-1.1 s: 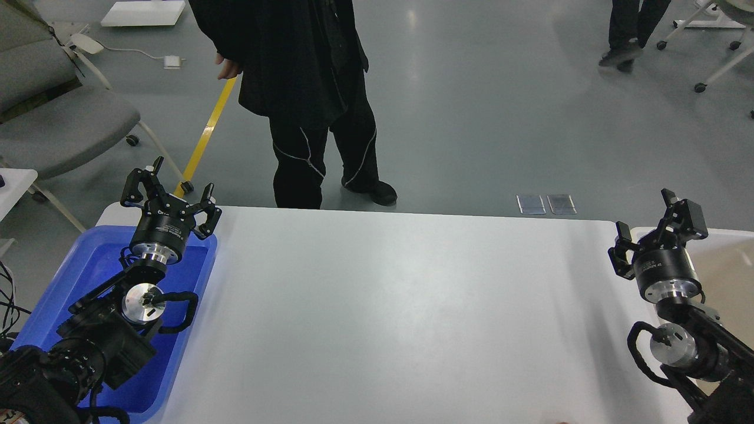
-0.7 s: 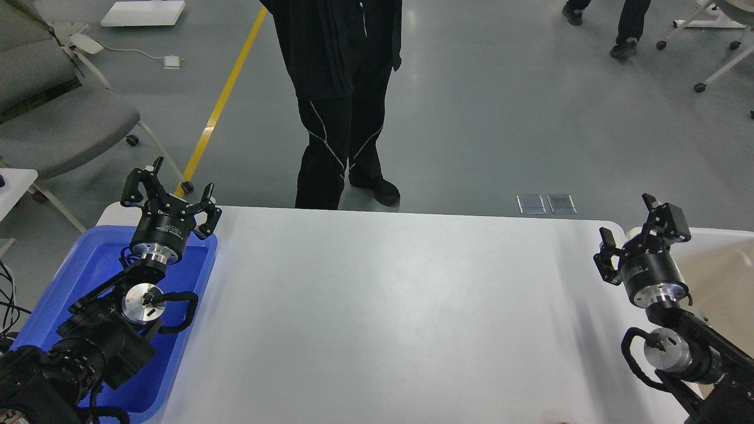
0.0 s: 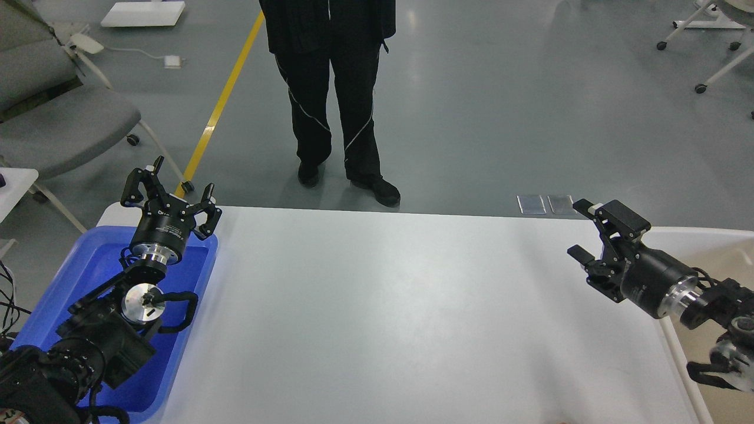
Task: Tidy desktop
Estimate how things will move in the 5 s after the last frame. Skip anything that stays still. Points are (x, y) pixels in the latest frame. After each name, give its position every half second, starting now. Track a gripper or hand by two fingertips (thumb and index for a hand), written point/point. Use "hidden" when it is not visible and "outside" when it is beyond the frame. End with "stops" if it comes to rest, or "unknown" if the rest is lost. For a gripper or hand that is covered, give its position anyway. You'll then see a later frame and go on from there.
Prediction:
crumpled brown paper: hidden hidden hidden hidden hidden hidden hidden (609, 341) (635, 257) (696, 218) (747, 237)
human hand on the right: outside outside outside outside (339, 114)/(357, 131) (305, 117)/(322, 130) outside outside outside outside outside
robot's right gripper: (591, 187)/(579, 228) (545, 283)/(572, 294) (546, 391)/(576, 364) outside/(578, 417) outside/(579, 418) outside outside (593, 338)/(593, 338) (616, 254)/(616, 254) (669, 206)/(669, 206) (749, 215)/(749, 215)

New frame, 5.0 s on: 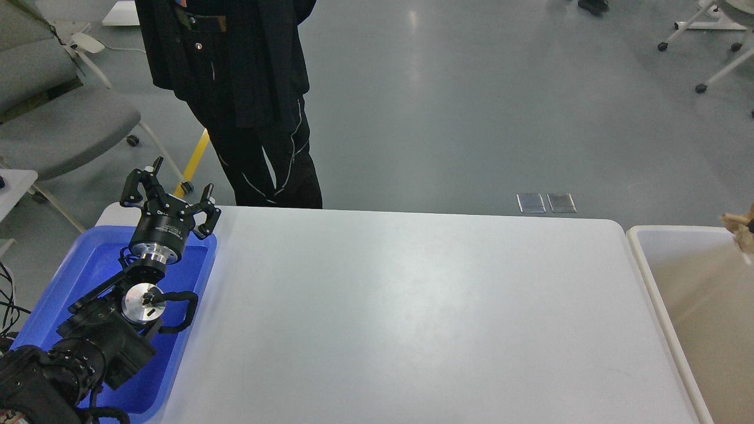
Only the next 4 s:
crumpled brown paper: (747, 233) (750, 271) (752, 301) (747, 309) hidden hidden hidden hidden hidden
robot's right gripper: (740, 211)/(740, 211) outside outside outside outside outside outside/(717, 239) (715, 179)/(661, 205) (687, 177)/(633, 201)

